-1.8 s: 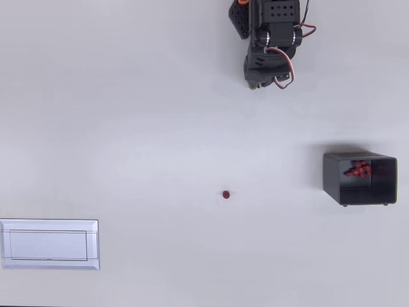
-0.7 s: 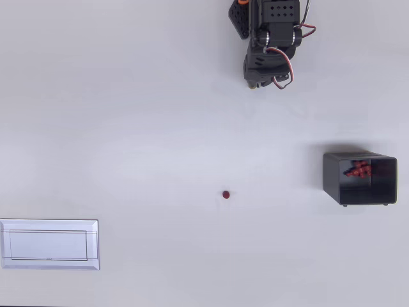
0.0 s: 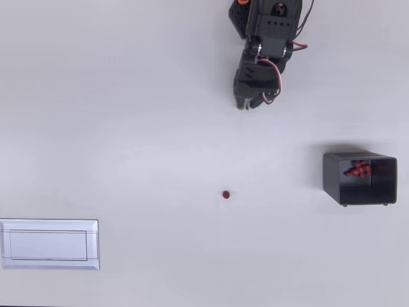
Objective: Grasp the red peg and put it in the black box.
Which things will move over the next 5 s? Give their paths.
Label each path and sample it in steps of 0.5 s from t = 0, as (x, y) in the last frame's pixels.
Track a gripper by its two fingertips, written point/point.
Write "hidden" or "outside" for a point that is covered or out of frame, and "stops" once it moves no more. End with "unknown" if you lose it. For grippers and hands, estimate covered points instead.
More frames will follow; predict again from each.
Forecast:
black robot gripper: (241, 109)/(247, 108) (229, 127)/(239, 128) (227, 141)/(242, 143) (226, 155)/(245, 158) (224, 169)/(249, 173) (221, 177)/(246, 182) (220, 184)/(245, 189) (218, 189)/(243, 194) (217, 194)/(242, 199) (216, 195)/(240, 201) (216, 196)/(228, 199)

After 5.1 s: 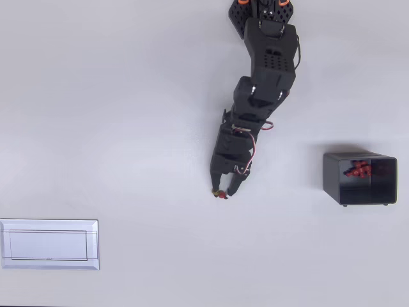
red peg: (222, 194) (235, 167) (281, 168) (334, 187) (369, 188) (377, 184) (362, 173) (353, 166) stops
black robot gripper: (216, 196)/(226, 198) (229, 166)/(240, 168) (274, 169)/(286, 170) (326, 190)/(340, 188) (362, 192)/(376, 187) (370, 188)/(383, 182) (362, 190)/(379, 184) (329, 175)/(343, 171) (284, 137)/(290, 136) (259, 99)/(265, 98) (254, 87)/(259, 86)

